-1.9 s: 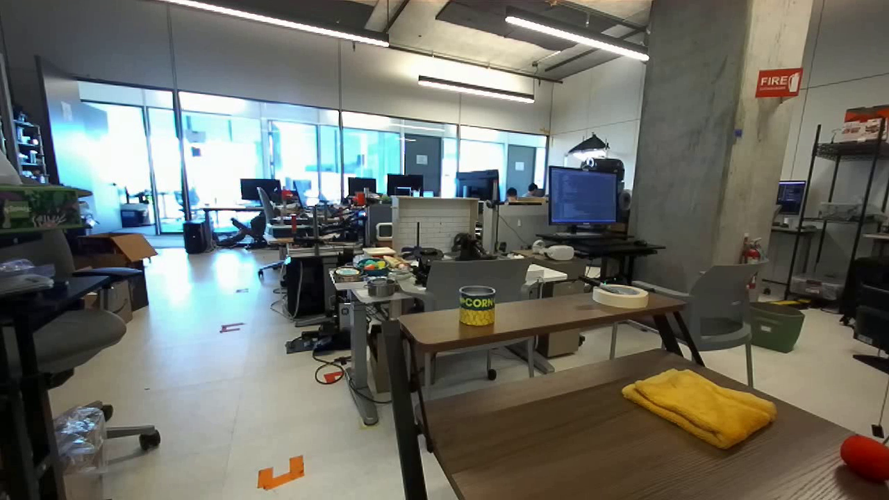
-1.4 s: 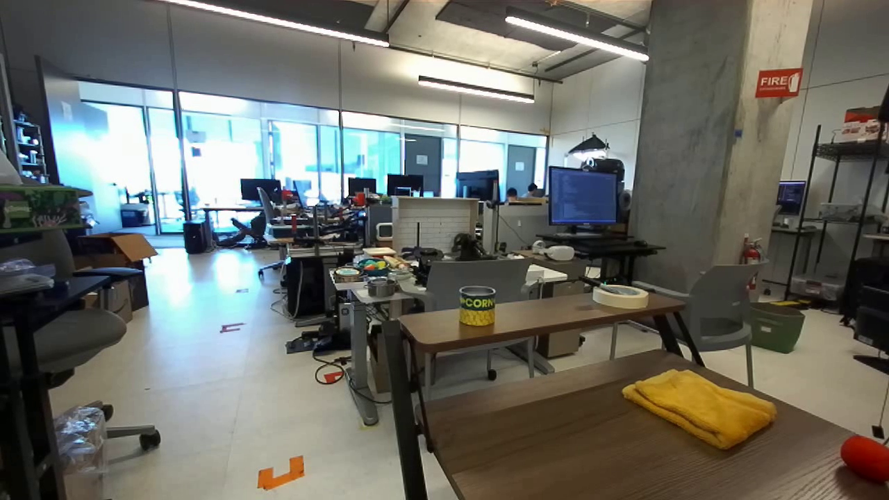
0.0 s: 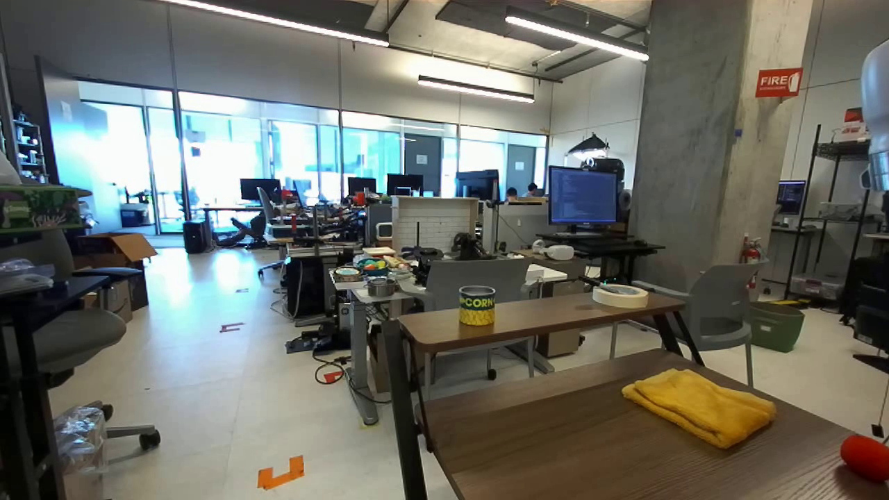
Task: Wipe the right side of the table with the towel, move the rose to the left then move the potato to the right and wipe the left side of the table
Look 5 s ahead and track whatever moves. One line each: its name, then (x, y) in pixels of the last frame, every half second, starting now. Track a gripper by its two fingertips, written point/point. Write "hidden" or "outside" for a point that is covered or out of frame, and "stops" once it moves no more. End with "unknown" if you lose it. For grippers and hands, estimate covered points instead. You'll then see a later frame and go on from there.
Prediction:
gripper: outside outside/(885, 317) (836, 318)/(792, 319) (813, 326)/(770, 328) (774, 409)/(731, 418) (766, 407)/(723, 416) (757, 386)/(715, 392) (719, 380)/(678, 384) (733, 414)/(692, 424) (740, 414)/(695, 423) (761, 410)/(712, 415)

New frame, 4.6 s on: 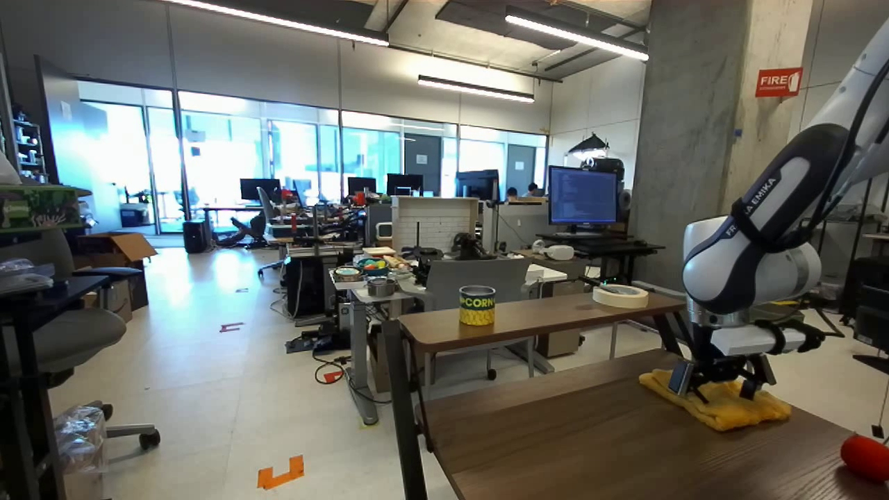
yellow folded towel: (714, 397) (700, 414) (676, 437) (709, 459) (762, 431) (753, 417) (700, 416) (657, 412) (635, 402) (614, 392) (546, 430)
gripper: (749, 409)/(702, 417) (753, 412)/(706, 419) (710, 439)/(674, 461) (747, 486)/outside (820, 438)/(778, 454) (787, 432)/(745, 447) (704, 442)/(675, 471) (718, 406)/(679, 423) (733, 396)/(691, 404) (642, 396)/(607, 413) (568, 431)/(535, 459)

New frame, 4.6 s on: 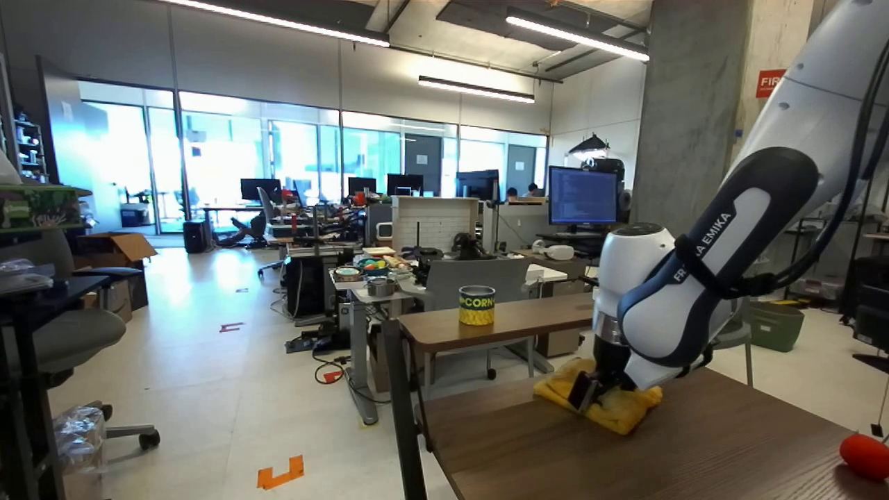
yellow folded towel: (599, 396) (543, 434) (626, 405) (673, 389) (620, 410) (560, 438) (594, 431) (684, 405) (705, 428) (722, 470) (719, 478)
gripper: (624, 400)/(590, 418) (564, 435)/(531, 464) (634, 407)/(599, 424) (721, 398)/(681, 409) (644, 415)/(610, 430) (569, 457)/(539, 488) (620, 430)/(591, 454) (723, 413)/(689, 431) (731, 431)/(706, 460) (759, 490)/outside outside

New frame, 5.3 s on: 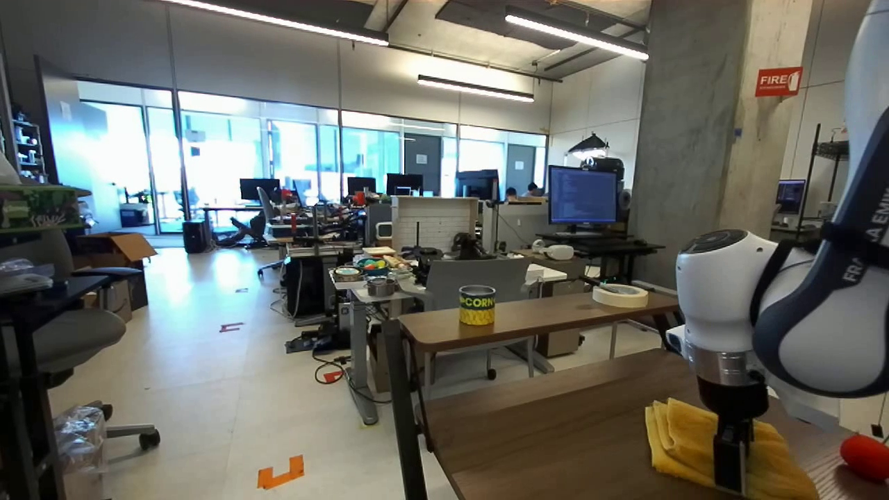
yellow folded towel: (729, 450) (740, 420) (716, 418) (715, 432) (731, 439) stops
red plush rose with green stem: (870, 460) (870, 460) (870, 460) (870, 460) (870, 460) (870, 460) (870, 460) (864, 464) (865, 465) (872, 468) (775, 419)
gripper: (747, 447)/(740, 493) (788, 421)/(757, 442) (744, 430)/(713, 448) (752, 438)/(725, 459) (804, 401)/(774, 419) outside/(862, 443) (876, 444)/(841, 460) (852, 464)/(830, 475) (850, 463)/(830, 474) (883, 467)/(852, 487) (875, 485)/(863, 495)

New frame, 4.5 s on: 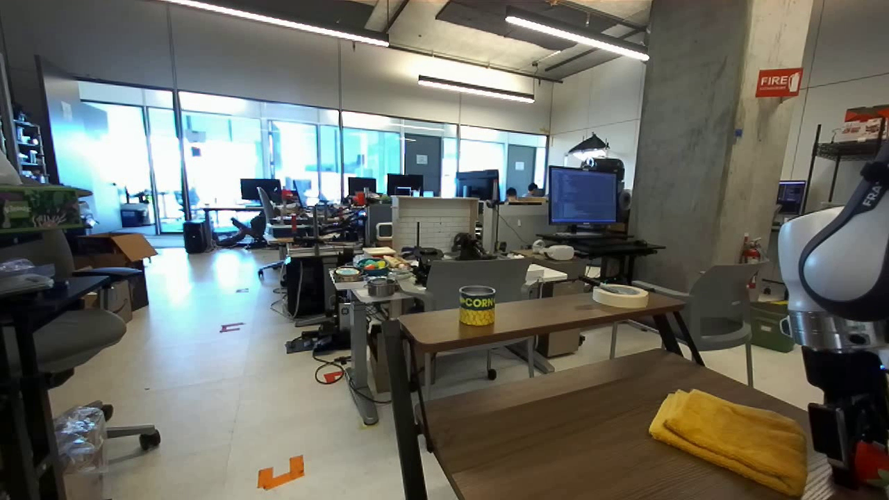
yellow folded towel: (731, 439) (731, 439) (731, 439) (731, 439) (731, 439) (731, 439) (731, 439) (731, 439) (720, 428) (706, 413) (691, 415)
red plush rose with green stem: (872, 468) (768, 415) (663, 362) (564, 317) (551, 378) (543, 408) (539, 420) stops
gripper: (885, 469)/(855, 489) (869, 482)/(858, 492) (694, 375)/(685, 378) (563, 322)/(552, 325) (555, 382)/(544, 390) (555, 407)/(542, 424) (587, 373)/(569, 405) (733, 392)/(713, 418) (776, 432)/(751, 453) (757, 407)/(716, 420) (734, 423)/(701, 446)

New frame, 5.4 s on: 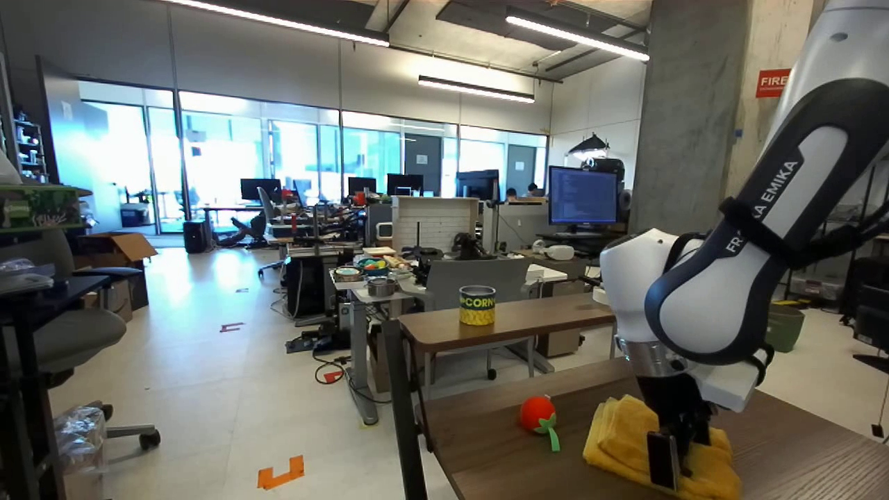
yellow folded towel: (663, 449) (710, 454) (775, 444) (790, 451) (785, 451) (785, 446) (780, 432) (712, 441) (688, 459) stops
gripper: (706, 457)/(688, 498) (744, 460)/outside (855, 443)/(830, 480) (829, 457)/outside (800, 478)/outside (837, 432)/(823, 477) (835, 427)/(810, 463) (753, 442)/(729, 476) (722, 455)/(712, 492) (723, 455)/(712, 491) (657, 432)/(637, 451)

